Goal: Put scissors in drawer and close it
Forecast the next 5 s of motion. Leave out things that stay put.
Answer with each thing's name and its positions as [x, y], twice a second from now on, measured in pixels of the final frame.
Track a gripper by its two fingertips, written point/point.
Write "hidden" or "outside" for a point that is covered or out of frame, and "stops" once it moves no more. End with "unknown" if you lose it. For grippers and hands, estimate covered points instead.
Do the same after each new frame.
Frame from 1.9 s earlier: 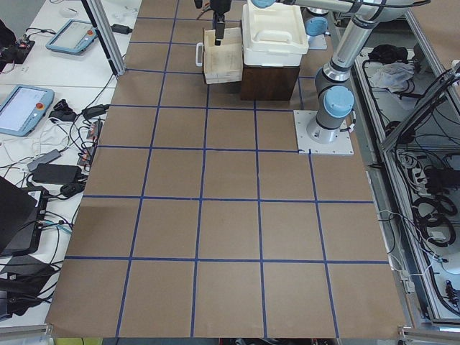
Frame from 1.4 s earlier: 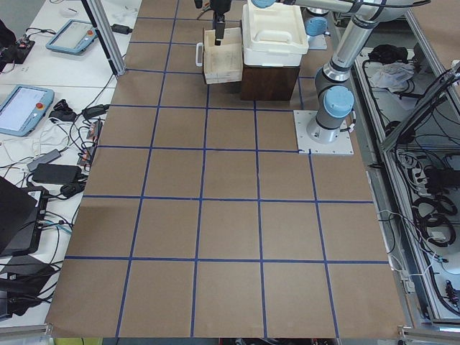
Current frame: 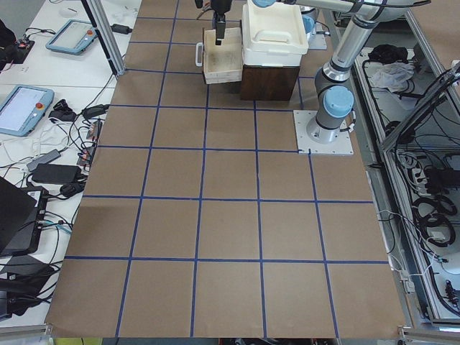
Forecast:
robot's right gripper: outside outside outside [208, 8]/[196, 6] [211, 10]/[199, 8] [209, 9]/[201, 8] [207, 9]/[203, 9] [205, 2]/[200, 1] outside outside [210, 8]/[204, 7]

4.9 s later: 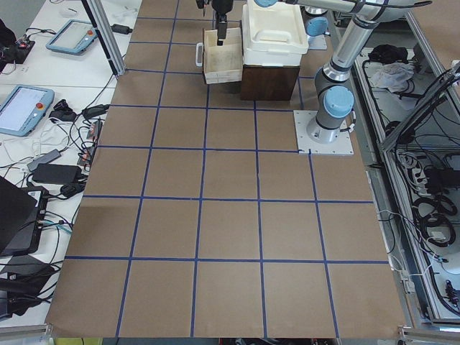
orange-handled scissors: hidden hidden hidden [220, 45] [221, 51] [222, 54] stops
robot's right gripper: [208, 3]/[202, 2] [217, 22]/[211, 22] [221, 38]/[215, 37] [223, 44]/[217, 44] [225, 51]/[219, 51] [226, 54]/[220, 54] [227, 56]/[220, 55] [229, 51]/[214, 50] [223, 26]/[205, 22] [217, 0]/outside outside

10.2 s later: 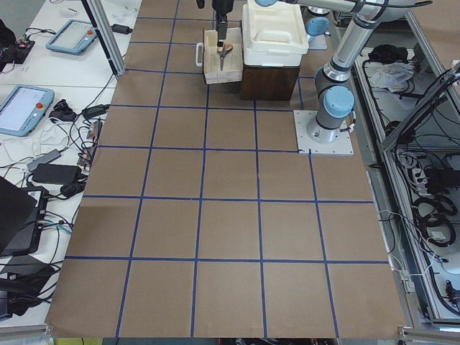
robot's left gripper: [220, 47]/[218, 33] [220, 47]/[218, 33] [220, 47]/[218, 33] [219, 48]/[218, 33] [215, 53]/[215, 39] [201, 60]/[200, 46] [187, 60]/[185, 47] [183, 61]/[180, 49] [186, 69]/[184, 57] [192, 73]/[192, 62] [200, 72]/[199, 62]

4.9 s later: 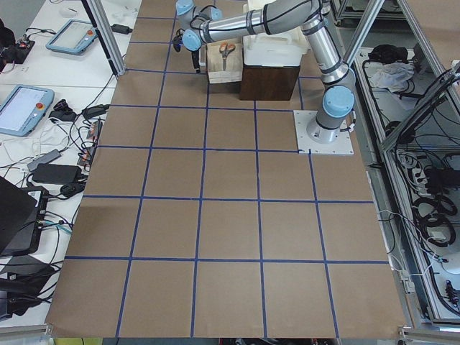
orange-handled scissors: [226, 54] [232, 54] [238, 53] [241, 53] hidden hidden hidden hidden hidden hidden hidden
wooden drawer with white handle: [225, 55] [231, 55] [237, 55] [243, 54] [250, 54] [256, 53] stops
robot's left gripper: [199, 73]/[198, 63] [203, 68]/[202, 58] [211, 66]/[209, 55] [218, 65]/[217, 55] [226, 61]/[223, 51] [230, 59]/[227, 49] [235, 57]/[231, 48] [229, 53]/[225, 44] [214, 40]/[212, 28] [218, 25]/[218, 12] [223, 24]/[222, 12]

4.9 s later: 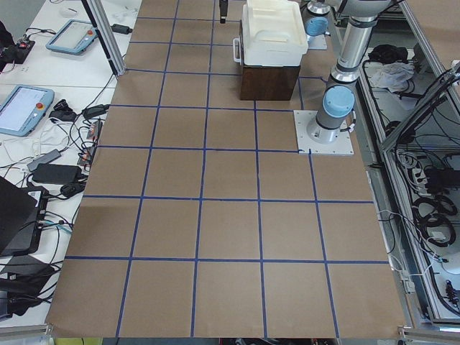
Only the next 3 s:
robot's left gripper: [223, 24]/[222, 11] [218, 30]/[215, 16] [222, 38]/[219, 24] [228, 43]/[226, 29] [223, 43]/[221, 29] stops

